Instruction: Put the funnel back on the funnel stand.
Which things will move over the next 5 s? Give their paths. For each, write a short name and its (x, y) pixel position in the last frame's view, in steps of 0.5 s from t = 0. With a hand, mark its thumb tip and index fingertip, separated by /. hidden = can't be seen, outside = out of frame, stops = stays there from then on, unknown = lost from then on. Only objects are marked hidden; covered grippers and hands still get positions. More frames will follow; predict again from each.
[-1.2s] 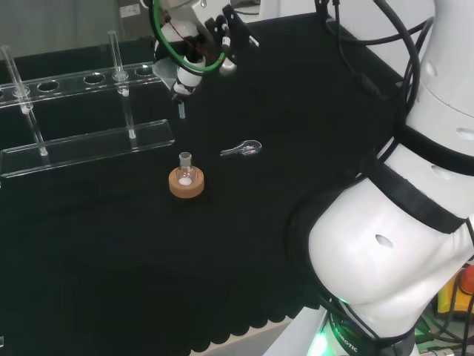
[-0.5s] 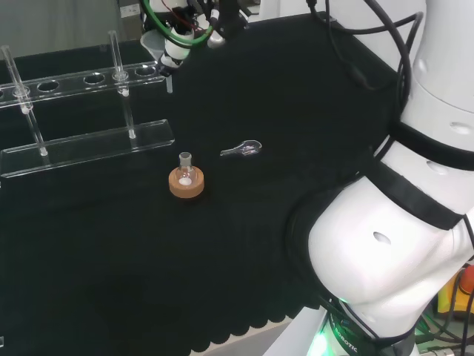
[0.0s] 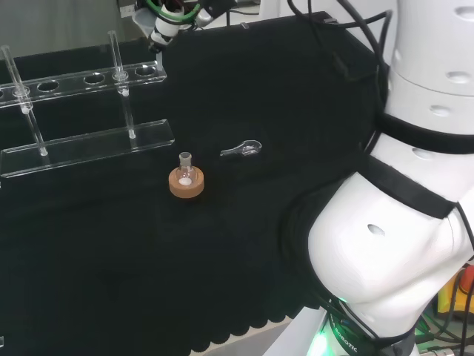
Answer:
translucent plastic funnel: (150, 32) (146, 22) (145, 25) (141, 30) (138, 34) (141, 39) (142, 43) (140, 46) (140, 51) (140, 57) (141, 67)
five-fingered robot hand: (154, 49)/(161, 38) (148, 38)/(156, 27) (147, 40)/(154, 28) (143, 44)/(150, 33) (141, 49)/(148, 37) (144, 53)/(150, 41) (144, 57)/(152, 45) (143, 60)/(151, 48) (143, 66)/(151, 52) (142, 70)/(153, 55) (142, 66)/(158, 51)

